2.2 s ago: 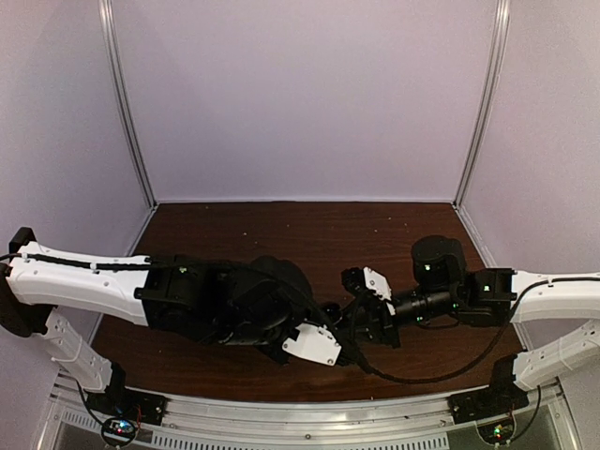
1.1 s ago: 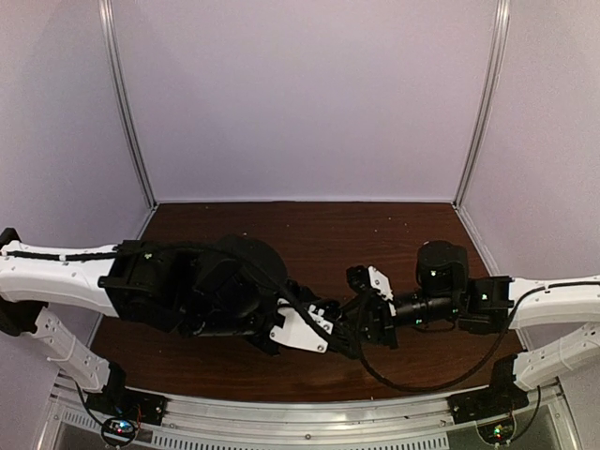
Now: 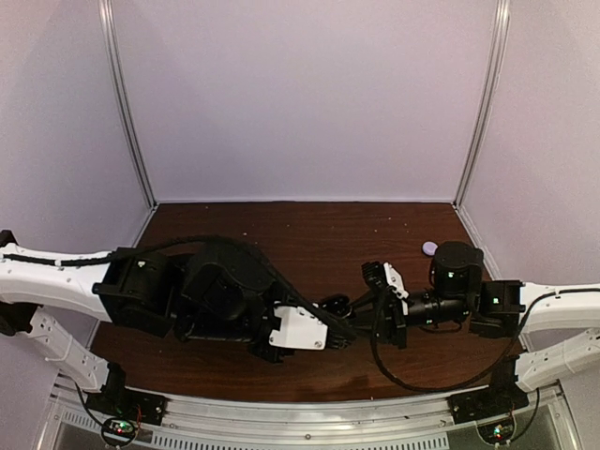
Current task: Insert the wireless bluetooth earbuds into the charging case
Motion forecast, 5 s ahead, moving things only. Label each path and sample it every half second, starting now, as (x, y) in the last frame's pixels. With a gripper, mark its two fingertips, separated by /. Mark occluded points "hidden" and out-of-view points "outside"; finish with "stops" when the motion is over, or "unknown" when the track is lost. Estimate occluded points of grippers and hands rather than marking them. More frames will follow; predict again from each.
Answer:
black earbud charging case: (336, 307) (337, 311) (343, 305) (350, 296) (356, 293) stops
black earbud: hidden hidden hidden (282, 311) (282, 311) (282, 311) (282, 311) (271, 318) (254, 330) (244, 340) (244, 341)
robot's left gripper: (321, 317)/(320, 325) (323, 319)/(322, 324) (315, 304)/(314, 316) (283, 244)/(290, 256) (276, 271)/(285, 280) (279, 299)/(288, 309) (284, 305)/(290, 313) (283, 307)/(286, 311) (251, 326)/(254, 330) (244, 328)/(253, 338) (240, 331)/(250, 339)
robot's right gripper: (337, 328)/(337, 318) (337, 332)/(337, 322) (341, 325)/(341, 314) (351, 313)/(351, 303) (358, 308)/(360, 299) (357, 313)/(359, 304) stops

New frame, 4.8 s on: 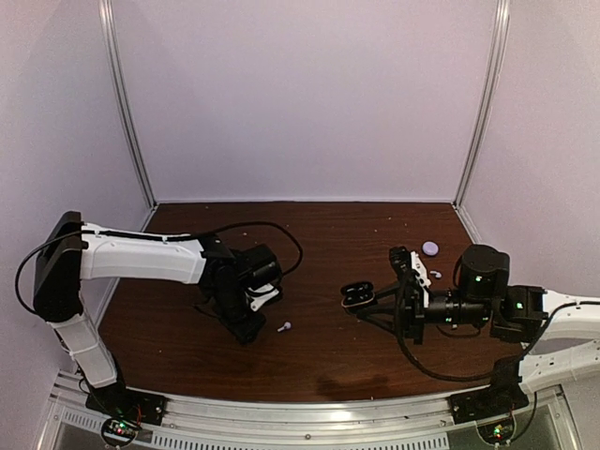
black earbud: (244, 341) (244, 342) (246, 343) (249, 344) (251, 344) (251, 343) (251, 341) (251, 340) (253, 340) stops

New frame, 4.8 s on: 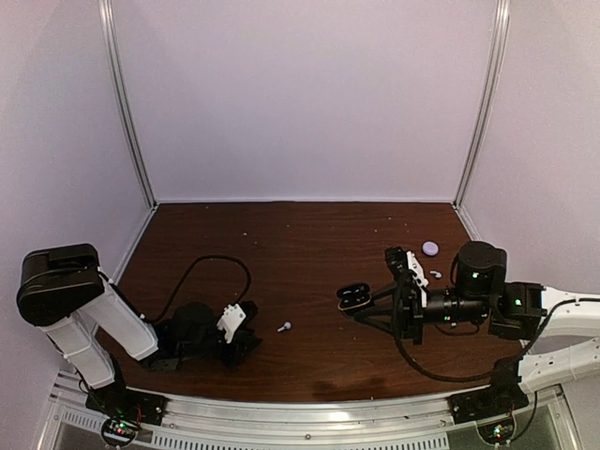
black earbud charging case: (354, 297) (354, 298) (354, 298) (354, 298) (354, 297) (353, 298) (349, 305) (342, 314) (338, 317) (336, 319) (335, 320)
black earbud: (257, 340) (256, 339) (256, 338) (258, 336) (270, 330) (302, 319) (327, 310) (336, 313) (337, 316) stops
robot's left gripper: (253, 332)/(260, 340) (252, 332)/(257, 339) (250, 334)/(255, 340) (252, 335)/(256, 340) (256, 321)/(259, 327) (290, 307)/(292, 315) (317, 299)/(319, 308) (331, 305)/(332, 314) (329, 310)/(331, 319) (331, 309)/(333, 318) (334, 311)/(336, 320)
robot's right gripper: (355, 316)/(356, 306) (355, 316)/(356, 307) (355, 316)/(356, 307) (355, 316)/(356, 307) (355, 313)/(356, 304) (354, 313)/(356, 303) (349, 324)/(350, 313) (343, 331)/(344, 320) (337, 335)/(339, 324) stops

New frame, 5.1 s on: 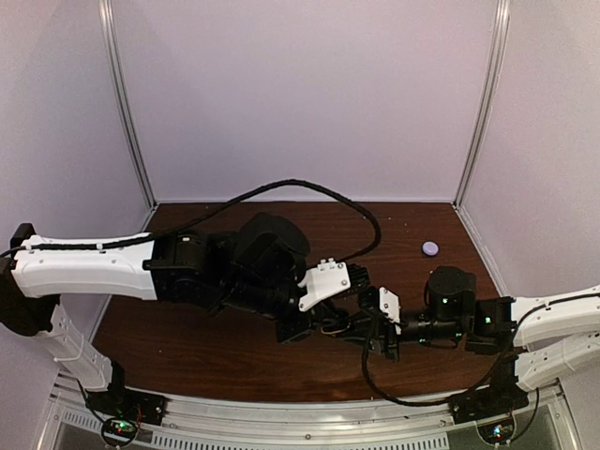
black earbud charging case: (335, 321) (336, 321) (335, 321) (335, 322) (335, 325) (335, 329) (336, 333) (336, 332) (337, 332) (339, 331) (340, 329)
robot's left gripper: (333, 313)/(335, 322) (332, 319)/(334, 328) (333, 317)/(334, 326) (336, 315)/(338, 325) (336, 318)/(338, 328) (337, 324)/(339, 333) (337, 326)/(338, 335) (337, 322)/(338, 332) (336, 322)/(337, 331) (338, 318)/(339, 329) (341, 312)/(343, 327)
robot's right gripper: (337, 338)/(338, 327) (338, 337)/(339, 327) (338, 337)/(339, 327) (337, 339)/(338, 329) (336, 342)/(337, 332) (336, 346)/(337, 335) (337, 350)/(337, 339) (336, 348)/(337, 337) (333, 348)/(334, 337) (335, 345)/(336, 334) (336, 342)/(336, 331)

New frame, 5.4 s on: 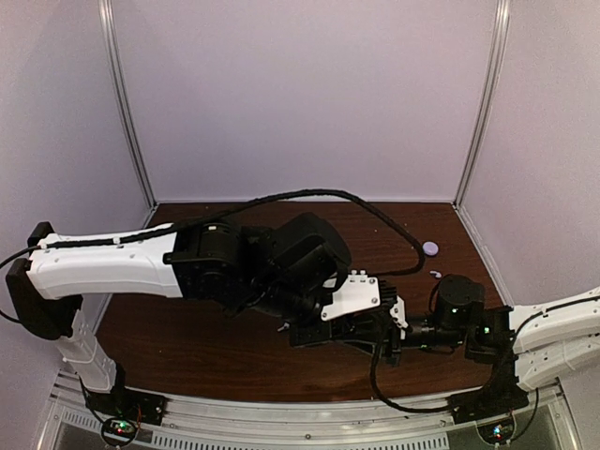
black earbud charging case: (341, 327) (341, 325) (340, 323) (340, 319) (342, 320) (342, 323) (342, 323) (342, 324) (343, 323) (345, 319) (349, 315)
black earbud: hidden hidden (342, 323) (344, 321) hidden hidden hidden hidden hidden (349, 320) (353, 317)
robot's left gripper: (343, 309)/(345, 328) (345, 305)/(347, 327) (345, 300)/(347, 322) (325, 293)/(327, 310) (340, 312)/(340, 326) (340, 308)/(341, 322) (340, 307)/(341, 319) (342, 314)/(342, 322) (344, 320)/(344, 326) (340, 299)/(341, 324) (316, 265)/(325, 317)

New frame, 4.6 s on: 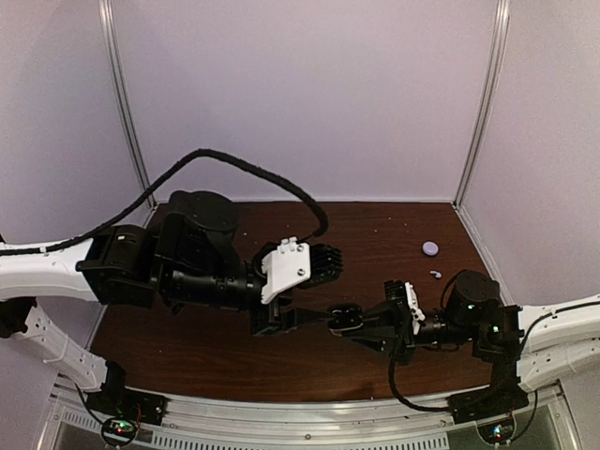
black earbud charging case: (346, 318) (350, 316) (349, 322) (348, 324) (348, 323) (347, 321) (347, 320) (348, 318) (348, 314) (349, 310) (344, 291)
robot's left gripper: (329, 278)/(333, 316) (322, 273)/(329, 321) (340, 284)/(349, 325) (340, 278)/(351, 316) (333, 264)/(343, 302) (338, 285)/(340, 308) (345, 298)/(347, 316) (346, 301)/(347, 312) (349, 308)/(349, 316) (345, 286)/(348, 316) (317, 256)/(324, 300)
robot's right gripper: (343, 337)/(343, 326) (348, 336)/(348, 324) (347, 341)/(346, 330) (347, 342)/(346, 331) (347, 342)/(346, 331) (346, 339)/(345, 327) (346, 339)/(345, 327) (347, 338)/(346, 326) (347, 336)/(347, 324) (347, 328)/(347, 317) (346, 299)/(346, 292)

